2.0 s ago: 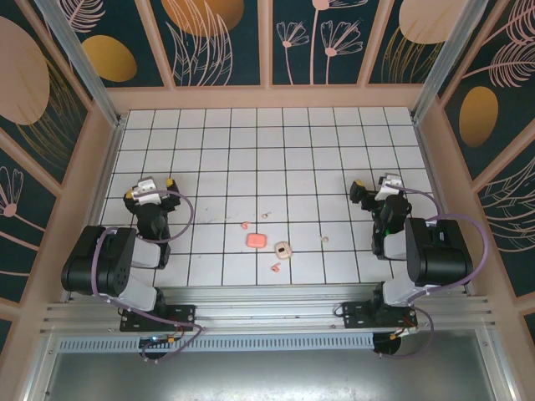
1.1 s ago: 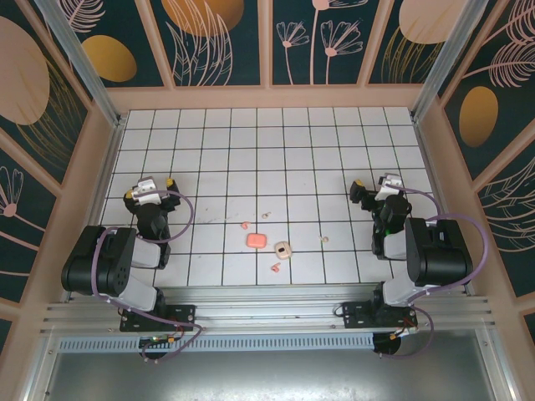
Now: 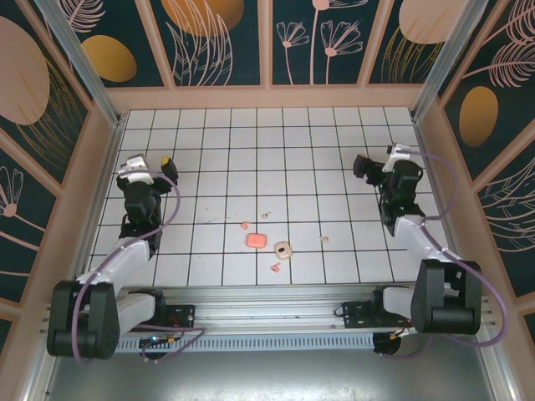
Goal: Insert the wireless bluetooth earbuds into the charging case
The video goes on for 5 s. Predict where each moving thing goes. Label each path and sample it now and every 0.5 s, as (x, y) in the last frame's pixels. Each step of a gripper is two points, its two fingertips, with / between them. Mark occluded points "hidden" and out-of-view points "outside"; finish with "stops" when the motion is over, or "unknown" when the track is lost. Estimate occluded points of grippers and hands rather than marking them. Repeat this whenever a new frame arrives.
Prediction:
beige charging case: (283, 250) (283, 250) (283, 250) (283, 250) (283, 250) hidden (271, 206) (261, 194) (244, 192) (238, 188) (240, 181)
robot's left gripper: (132, 168)/(163, 159) (166, 181)/(189, 176) (181, 203)/(198, 198) (183, 205)/(200, 200) (183, 205)/(200, 200) (184, 206)/(200, 200) (198, 188)/(213, 185) (221, 176)/(231, 179) (229, 188)/(238, 192) (231, 189)/(237, 191) (233, 191)/(236, 193)
robot's right gripper: (362, 157)/(390, 162) (313, 196)/(339, 200) (287, 242)/(305, 241) (276, 249)/(294, 246) (275, 257)/(292, 252) (278, 256)/(291, 251) (272, 226)/(284, 221) (258, 197)/(268, 189) (241, 195)/(250, 184) (235, 199)/(243, 187) (233, 198)/(241, 187)

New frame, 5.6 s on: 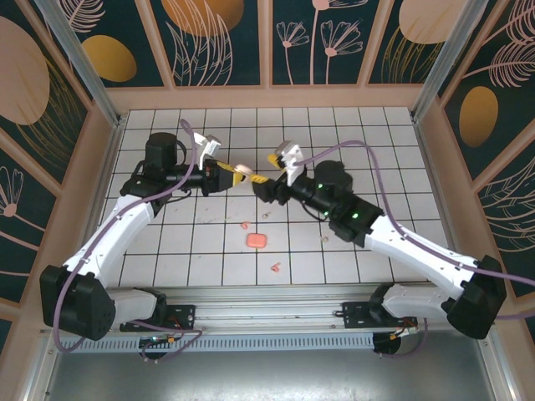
beige charging case: (243, 171) (243, 170) (243, 169) (244, 169) (250, 173) (257, 176) (248, 183) (240, 189) (235, 191) stops
robot's left gripper: (239, 173)/(241, 175) (240, 168)/(241, 172) (239, 169)/(240, 172) (237, 169)/(238, 173) (235, 166)/(238, 178) (229, 178)/(235, 197) (232, 182)/(235, 199) (233, 185)/(236, 200) (234, 187)/(236, 202) (234, 190)/(236, 198) (234, 192)/(235, 198)
robot's right gripper: (251, 176)/(268, 159) (264, 168)/(268, 152) (255, 175)/(253, 160) (248, 175)/(244, 163) (246, 175)/(245, 170) (262, 180)/(262, 174) (250, 191)/(249, 186) (245, 192)/(244, 187) (241, 194)/(240, 189) (241, 194)/(239, 189) (240, 197)/(237, 185)

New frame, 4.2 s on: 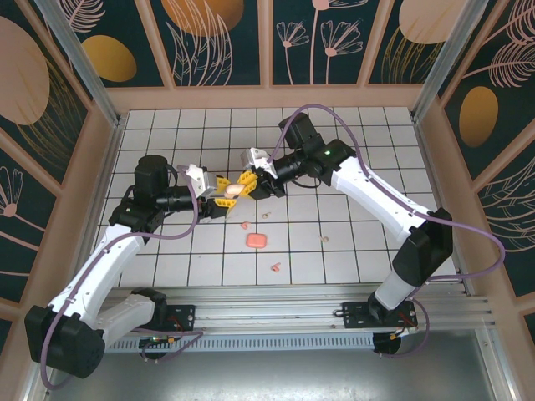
robot's right gripper: (241, 194)/(240, 189) (241, 196)/(239, 187) (239, 196)/(236, 184) (244, 186)/(242, 174) (243, 185)/(241, 172) (246, 181)/(246, 169) (266, 169)/(274, 162) (313, 224)/(324, 229) (315, 239)/(325, 246) (315, 234)/(325, 241) (315, 219)/(326, 225)

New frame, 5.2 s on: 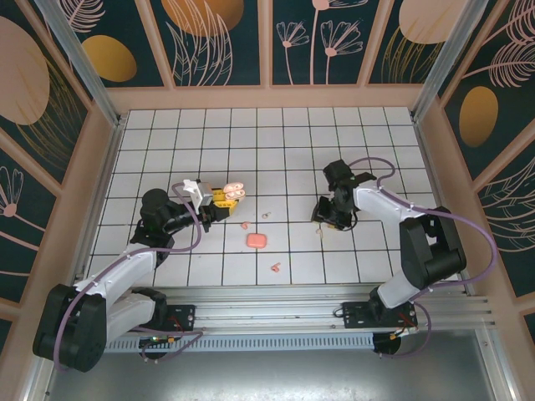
beige charging case: (235, 193) (235, 193) (235, 193) (235, 193) (234, 190) (231, 186) stops
beige earbud: (319, 232) (319, 232) (319, 232) hidden hidden hidden hidden hidden hidden (234, 183) (234, 184)
robot's right gripper: (317, 222)/(328, 226) (314, 231)/(326, 232) (315, 232)/(324, 232) (317, 231)/(322, 231) (305, 203)/(309, 204) (272, 170)/(277, 169) (247, 168)/(251, 166) (237, 171)/(242, 169) (236, 175)/(241, 172) stops

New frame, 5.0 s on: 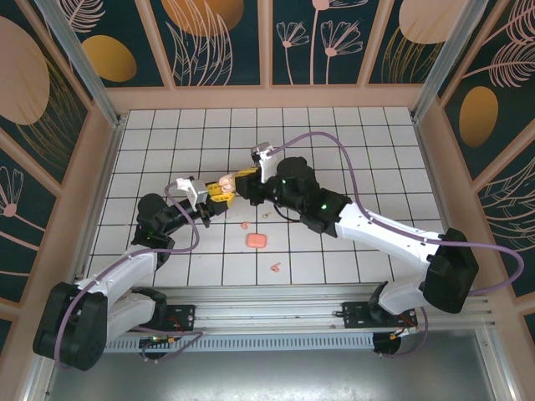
beige charging case: (229, 184) (230, 185) (230, 186) (229, 185) (229, 187) (231, 192) (231, 195) (231, 196) stops
beige earbud: (234, 184) (232, 185) (232, 186) (232, 185) (233, 187) (235, 192) (236, 195) (236, 197) stops
robot's left gripper: (230, 188)/(233, 192) (231, 190)/(233, 194) (231, 191)/(233, 195) (230, 189)/(232, 193) (229, 192)/(231, 196) (229, 195)/(231, 199) (229, 198)/(231, 203) (229, 200)/(231, 205) stops
robot's right gripper: (235, 178)/(239, 175) (234, 182)/(239, 179) (235, 183)/(240, 180) (234, 191)/(239, 187) (245, 178)/(249, 175) (247, 182)/(252, 180) (249, 191)/(253, 191) (244, 195)/(248, 196) stops

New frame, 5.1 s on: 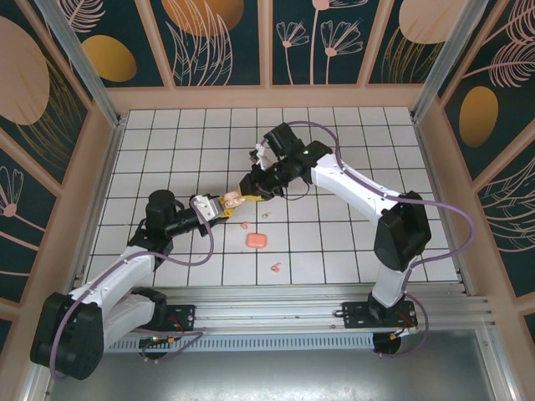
beige charging case: (233, 200) (233, 199) (232, 198) (233, 198) (234, 197) (236, 196) (238, 193) stops
robot's left gripper: (230, 203)/(232, 208) (229, 202)/(231, 207) (229, 201)/(231, 206) (232, 202)/(234, 207) (235, 200)/(237, 205) (236, 202)/(238, 206) (239, 199)/(241, 203) (240, 194)/(241, 199) stops
robot's right gripper: (240, 197)/(245, 198) (239, 195)/(243, 196) (237, 194)/(242, 193) (239, 194)/(244, 193) (241, 194)/(245, 192) (239, 196)/(243, 193) (243, 195)/(247, 191) (242, 193)/(246, 189) (244, 189)/(247, 185) stops

